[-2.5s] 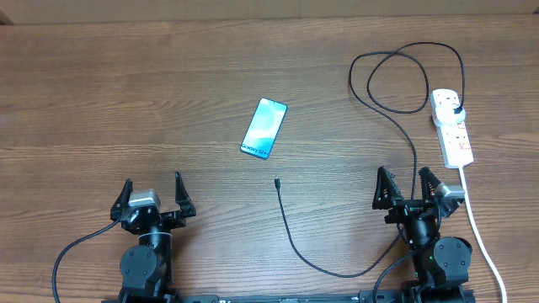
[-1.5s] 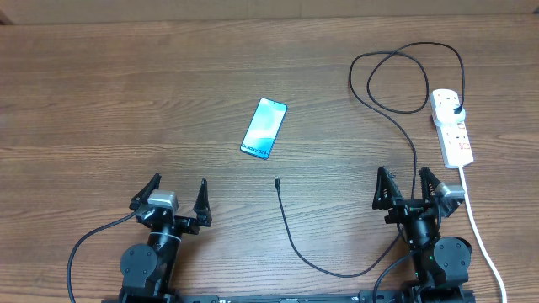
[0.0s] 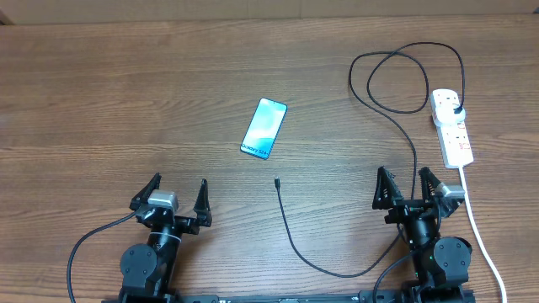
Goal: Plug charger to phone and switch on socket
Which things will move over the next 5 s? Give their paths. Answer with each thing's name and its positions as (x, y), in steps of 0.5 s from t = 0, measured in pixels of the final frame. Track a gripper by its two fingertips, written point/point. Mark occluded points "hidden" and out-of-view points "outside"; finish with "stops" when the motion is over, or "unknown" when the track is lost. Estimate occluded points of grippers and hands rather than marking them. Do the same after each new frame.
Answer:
robot's left gripper: (160, 176)/(204, 181) (160, 176)/(204, 181) (160, 176)/(204, 181) (160, 176)/(204, 181) (160, 176)/(204, 181) (160, 176)/(204, 181) (142, 173)/(189, 173) (111, 171)/(171, 176) (146, 117)/(201, 124) (223, 110)/(263, 114) (245, 122)/(281, 124)

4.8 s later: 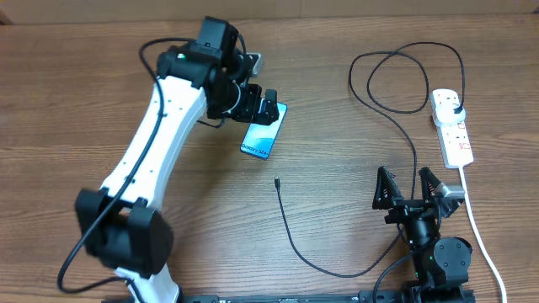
robot's left gripper: (239, 114)/(277, 116) (249, 131)/(283, 132) (243, 116)/(279, 121) (249, 105)/(284, 111) (248, 107)/(282, 114) (246, 115)/(280, 122) (246, 115)/(280, 122) (243, 120)/(277, 127) (236, 109)/(271, 119) (250, 109)/(284, 121) (250, 119)/(281, 130)

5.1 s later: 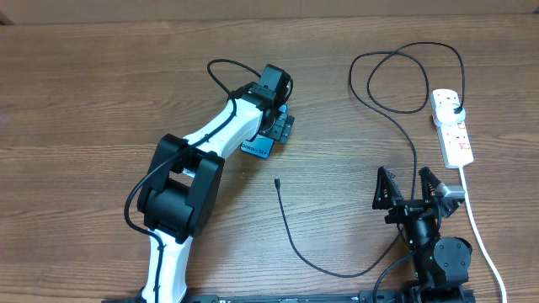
blue-screen smartphone: (264, 128) (260, 140) (257, 152) (256, 154) (256, 154) (256, 154) (256, 154) (256, 154) (257, 154) (258, 155) (262, 156)
robot's left gripper: (251, 120)/(281, 130) (252, 123)/(282, 132) (241, 146)/(274, 156) (238, 151)/(273, 162) (238, 151)/(273, 161) (239, 149)/(274, 159) (240, 147)/(275, 157) (240, 147)/(275, 157) (238, 152)/(273, 162) (237, 160)/(268, 170) (249, 162)/(273, 171)
robot's right gripper: (383, 169)/(421, 169) (383, 169)/(421, 169) (383, 169)/(421, 169) (383, 169)/(421, 169) (383, 169)/(421, 169) (383, 169)/(421, 169) (376, 172)/(413, 168) (382, 159)/(421, 153) (356, 161)/(390, 163) (346, 166)/(377, 170) (336, 164)/(365, 171)

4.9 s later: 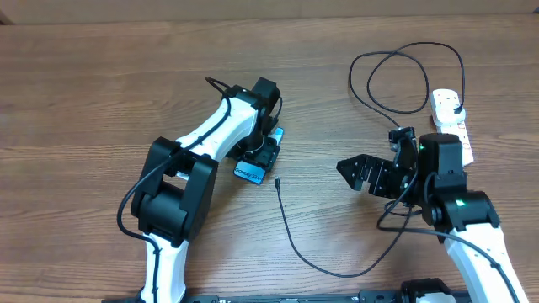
blue-screen smartphone: (259, 155) (276, 159) (290, 164) (292, 165) (293, 165) (295, 164) (297, 163) (296, 159) (298, 147) (298, 140) (298, 137)
robot's left gripper: (243, 161)/(268, 169) (266, 167)/(288, 175) (274, 171)/(296, 178) (280, 173)/(300, 180) (281, 173)/(301, 180) (281, 171)/(303, 179) (281, 170)/(307, 179) (279, 174)/(305, 183) (292, 151)/(307, 151) (301, 146)/(307, 145) (301, 147)/(304, 146)
robot's right gripper: (339, 166)/(369, 172) (327, 156)/(352, 170) (304, 154)/(324, 169) (295, 149)/(309, 161) (301, 150)/(308, 157) (302, 154)/(306, 157) (302, 156)/(306, 158) (302, 157)/(302, 157) (305, 133)/(305, 133) (304, 131)/(304, 131) (304, 128)/(304, 128)

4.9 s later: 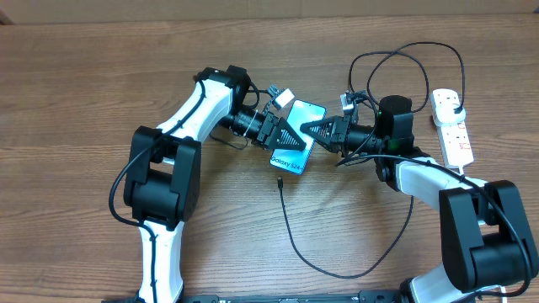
blue-screen smartphone: (297, 137) (299, 134) (299, 158) (299, 162) (299, 161) (299, 162) stops
robot's left gripper: (301, 148)/(306, 146) (304, 144)/(304, 144) (302, 167)/(303, 166) (304, 167)/(304, 166) stops
robot's right gripper: (304, 128)/(304, 128) (306, 119)/(310, 126) (335, 121)/(346, 144) (335, 134)/(348, 159) stops

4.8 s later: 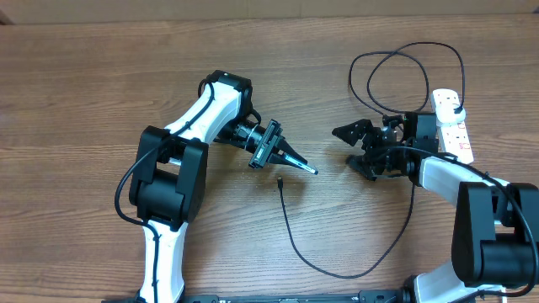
blue-screen smartphone: (301, 165) (301, 165) (301, 165) (301, 165) (299, 168) (299, 170) (290, 149) (276, 127) (258, 124) (240, 120) (239, 120)
robot's left gripper: (306, 164)/(307, 162) (306, 163)/(306, 162) (306, 163)/(306, 162) (306, 163)/(306, 162) (304, 166)/(305, 166) (310, 177)/(310, 176) (292, 151)/(293, 150) (288, 134)/(289, 134) (258, 128)/(258, 128) (245, 128)/(245, 127) (245, 126)/(245, 126)
robot's right gripper: (335, 133)/(348, 158) (335, 133)/(348, 158) (335, 133)/(348, 158) (335, 133)/(348, 158) (335, 133)/(348, 158) (335, 133)/(348, 158) (335, 133)/(348, 158) (335, 133)/(348, 158) (329, 124)/(336, 142) (284, 165)/(308, 173) (273, 186)/(301, 183)

